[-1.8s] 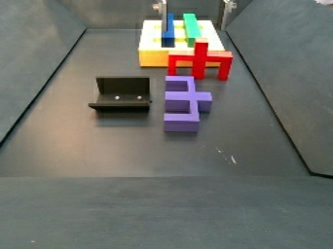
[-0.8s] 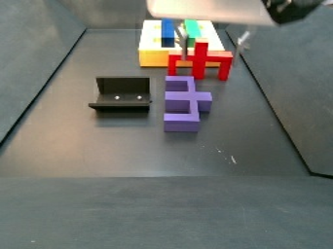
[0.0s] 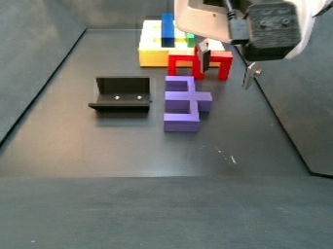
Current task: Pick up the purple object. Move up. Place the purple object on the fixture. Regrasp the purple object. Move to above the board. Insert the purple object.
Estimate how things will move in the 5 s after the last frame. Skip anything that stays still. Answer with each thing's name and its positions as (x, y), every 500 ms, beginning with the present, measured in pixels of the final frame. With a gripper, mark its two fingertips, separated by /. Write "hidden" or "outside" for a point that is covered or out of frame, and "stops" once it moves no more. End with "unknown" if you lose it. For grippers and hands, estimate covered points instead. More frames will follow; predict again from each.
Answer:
purple three-pronged block: (185, 103) (185, 103) (185, 103) (185, 103) (185, 103) (185, 103) (184, 102) (185, 101) (184, 102) (185, 103) (186, 92)
gripper: (204, 70)/(243, 85) (210, 72)/(242, 91) (209, 77)/(227, 99) (207, 78)/(214, 100) (201, 86)/(203, 108) (201, 92)/(203, 113) (201, 95)/(202, 116) (201, 98)/(202, 108) (201, 99)/(202, 109) (201, 101)/(202, 111) (203, 86)/(205, 96)

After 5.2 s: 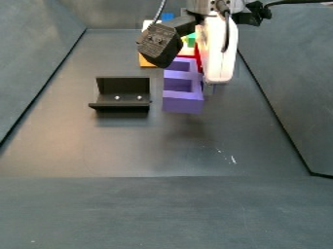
purple three-pronged block: (186, 84) (170, 68) (161, 52) (161, 47) (163, 44) (166, 41) (161, 42) (151, 46) (140, 51) (131, 63) (124, 77)
gripper: (203, 83)/(205, 93) (191, 65)/(192, 76) (182, 37)/(184, 51) (179, 30)/(184, 43) (179, 23)/(187, 35) (175, 16)/(187, 26) (164, 17)/(179, 24) (149, 21)/(166, 25) (131, 27)/(149, 28) (123, 43)/(141, 44) (111, 58)/(128, 58)

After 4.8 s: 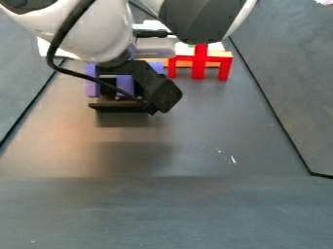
purple three-pronged block: (125, 75) (122, 79) (120, 83) (118, 85) stops
gripper: (116, 55)/(133, 55) (110, 65)/(126, 65) (100, 66)/(137, 65) (94, 50)/(132, 48) (85, 48)/(125, 42) (79, 48)/(122, 42) (82, 44)/(123, 40) (87, 51)/(127, 49) (93, 51)/(132, 49) (100, 60)/(137, 58) (101, 68)/(137, 66)

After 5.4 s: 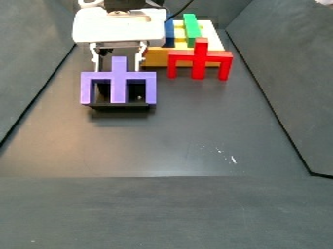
purple three-pronged block: (118, 85) (116, 84) (113, 82) (111, 78) hidden hidden hidden hidden hidden hidden hidden
gripper: (99, 73)/(136, 72) (106, 73)/(129, 72) (106, 70)/(123, 70) (105, 67)/(121, 67) (103, 70)/(120, 70) (87, 11)/(107, 11) outside outside outside outside outside

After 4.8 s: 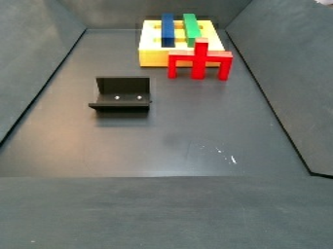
purple three-pronged block: hidden (173, 1) (175, 2) (176, 3) (180, 3) (180, 8) (180, 13) (179, 14) (181, 13) stops
gripper: outside outside outside outside outside outside (172, 2)/(184, 2) (171, 4)/(183, 3) (173, 2)/(185, 2) (171, 2)/(183, 2) (175, 1)/(187, 1)

